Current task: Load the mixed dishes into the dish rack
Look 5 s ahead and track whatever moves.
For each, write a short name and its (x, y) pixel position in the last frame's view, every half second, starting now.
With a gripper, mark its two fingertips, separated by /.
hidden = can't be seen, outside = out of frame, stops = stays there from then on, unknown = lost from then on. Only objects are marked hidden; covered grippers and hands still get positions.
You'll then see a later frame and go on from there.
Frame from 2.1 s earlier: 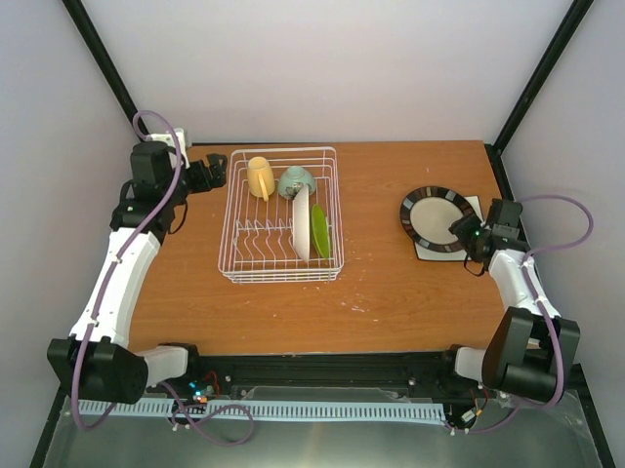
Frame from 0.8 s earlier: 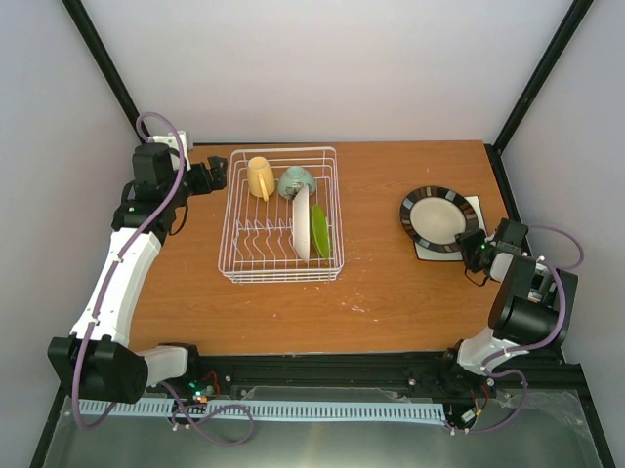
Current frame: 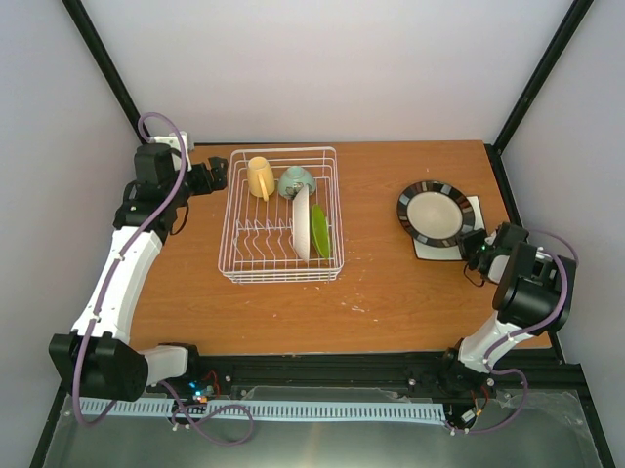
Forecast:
round plate with dark striped rim: (436, 214) (428, 214) (421, 214) (420, 205) (420, 196) (411, 189) (402, 181) (395, 176) (394, 169) (357, 150) (343, 133)
robot's left gripper: (190, 168)/(226, 162) (206, 163)/(238, 162) (216, 158)/(246, 162) (252, 165)/(270, 173) (330, 177)/(339, 187) (373, 191)/(383, 199) (375, 188)/(381, 191) (365, 182)/(366, 182) (364, 176)/(365, 176) (321, 146)/(323, 146) (314, 135)/(315, 135)
robot's right gripper: (457, 237)/(458, 239) (449, 238)/(449, 240) (442, 236)/(442, 238) (442, 231)/(442, 233) (444, 221)/(443, 222) (434, 214)/(434, 215) (424, 209)/(424, 209) (413, 205)/(413, 206) (399, 200)/(402, 207) (425, 197)/(454, 200) (356, 205)/(391, 190)

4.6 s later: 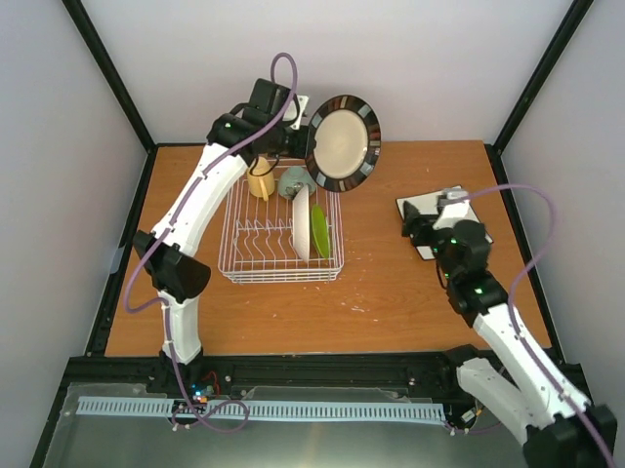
round plate with dark striped rim: (343, 143) (344, 129) (332, 135) (335, 143) (330, 127) (330, 123) (332, 137) (316, 152) (301, 168) (292, 172) (286, 174)
robot's left gripper: (314, 144)/(315, 145) (309, 133)/(311, 133) (298, 143)/(299, 143) (301, 150)/(302, 150) (297, 139)/(298, 139) (296, 138)/(297, 138) (293, 147)/(304, 147) (266, 140)/(293, 138) (219, 121)/(250, 116) (172, 116)/(203, 106) (159, 125)/(190, 114)
robot's right gripper: (406, 202)/(439, 202) (344, 206)/(374, 191) (341, 195)/(366, 184) (335, 178)/(356, 168) (341, 158)/(346, 156) (342, 156)/(347, 154) (347, 168)/(351, 166) (332, 179)/(336, 177) (318, 195)/(323, 191) (306, 203)/(312, 198) (288, 216)/(294, 211)

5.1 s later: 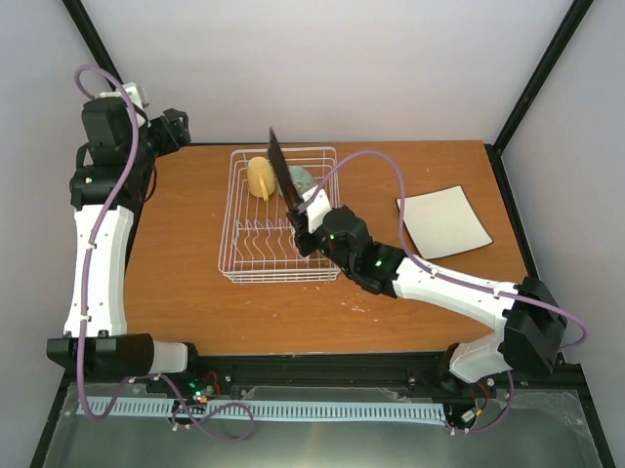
round plate with dark striped rim: (284, 174) (285, 166) (283, 173) (277, 198) (280, 208) (279, 214) (275, 219) stops
robot's left gripper: (154, 127)/(185, 116) (151, 131)/(182, 120) (154, 134)/(184, 123) (153, 134)/(184, 124) (154, 137)/(185, 126) (153, 136)/(184, 126) (153, 136)/(184, 126) (153, 136)/(184, 126) (148, 133)/(182, 122) (213, 123)/(232, 127) (228, 125)/(246, 133)
robot's right gripper: (289, 212)/(295, 208) (290, 208)/(296, 207) (272, 206)/(277, 205) (273, 227)/(279, 226) (275, 236)/(281, 236) (272, 238)/(278, 238) (269, 239)/(279, 239) (255, 232)/(272, 231) (274, 217)/(294, 213) (449, 185)/(465, 201) (454, 230)/(459, 250)

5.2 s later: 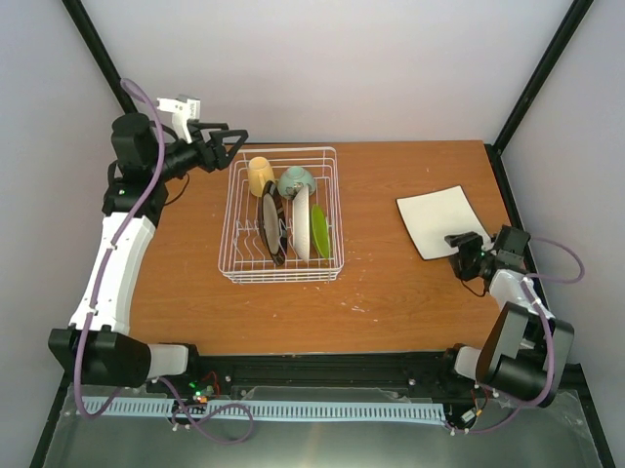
white square plate: (443, 222) (443, 222) (442, 219) (440, 215) (436, 217) (434, 204) (434, 192) (431, 189) (428, 186) (422, 186) (422, 179)
robot's left gripper: (229, 127)/(247, 134) (230, 129)/(248, 136) (228, 129)/(247, 136) (227, 130)/(247, 136) (229, 131)/(248, 137) (249, 136)/(261, 144) (312, 160)/(319, 166) (350, 172)/(357, 174) (370, 174)/(377, 175) (383, 185)/(389, 183) (385, 178)/(386, 177)
robot's right gripper: (447, 237)/(451, 256) (440, 245)/(442, 264) (433, 237)/(434, 255) (430, 246)/(430, 248) (429, 243)/(429, 244) (428, 232)/(428, 233) (429, 226)/(429, 227) (428, 225)/(427, 226) (427, 223)/(427, 224) (420, 224)/(420, 225) (414, 222)/(414, 223)

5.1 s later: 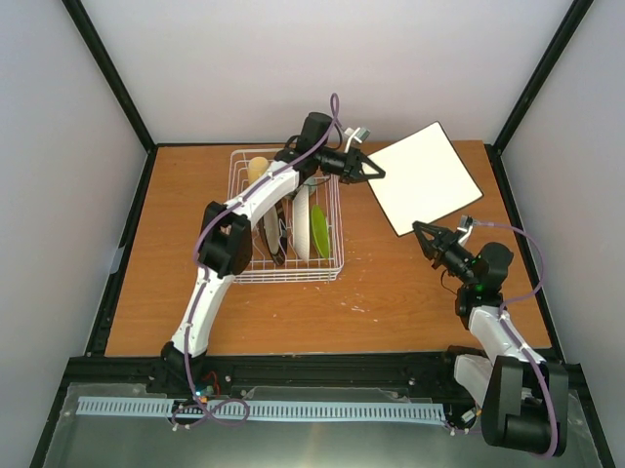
white square plate: (422, 178) (414, 167) (358, 142) (332, 139) (326, 146) (327, 152) (317, 154) (323, 149) (319, 143) (324, 143) (325, 151)
robot's left gripper: (385, 178)/(386, 178) (375, 162)/(376, 162) (321, 146)/(322, 145) (294, 139)/(295, 139) (286, 145)/(287, 145) (286, 151)/(287, 151) (277, 154)/(278, 154) (280, 151)/(282, 151) (280, 148)/(282, 148) (277, 147)/(282, 147) (241, 121)/(263, 124)
robot's right gripper: (414, 222)/(414, 223) (415, 209)/(419, 219) (435, 208)/(455, 211) (361, 208)/(386, 190) (357, 203)/(376, 193) (343, 200)/(354, 191) (337, 189)/(348, 179) (335, 209)/(344, 198) (325, 181)/(327, 179) (327, 178)/(328, 177) (327, 192)/(329, 191)

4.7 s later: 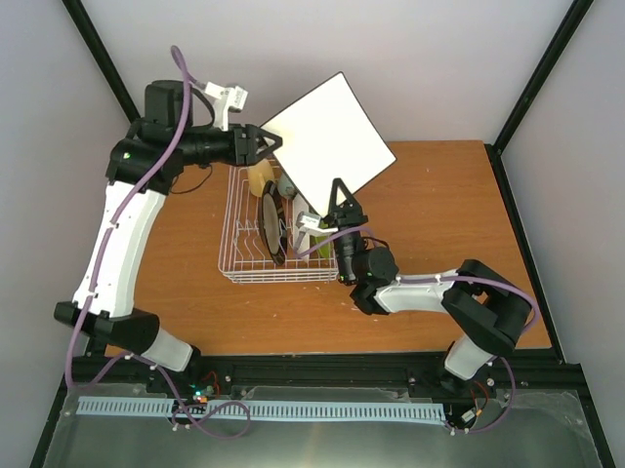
white square plate: (328, 144) (322, 155) (302, 160) (282, 177) (268, 208) (263, 205) (258, 202) (253, 198) (249, 210) (253, 220) (246, 220)
robot's left gripper: (267, 140)/(282, 142) (208, 110)/(235, 109) (128, 115)/(159, 105) (126, 138)/(154, 127) (123, 136)/(151, 126) stops
robot's right gripper: (335, 181)/(336, 180) (323, 197)/(325, 196) (311, 184)/(315, 182) (274, 200)/(278, 199) (270, 203)/(273, 202) (242, 203)/(245, 202) (251, 161)/(254, 161) (251, 169)/(253, 169) (247, 183)/(249, 183) (252, 192)/(254, 192) (242, 199)/(246, 200)

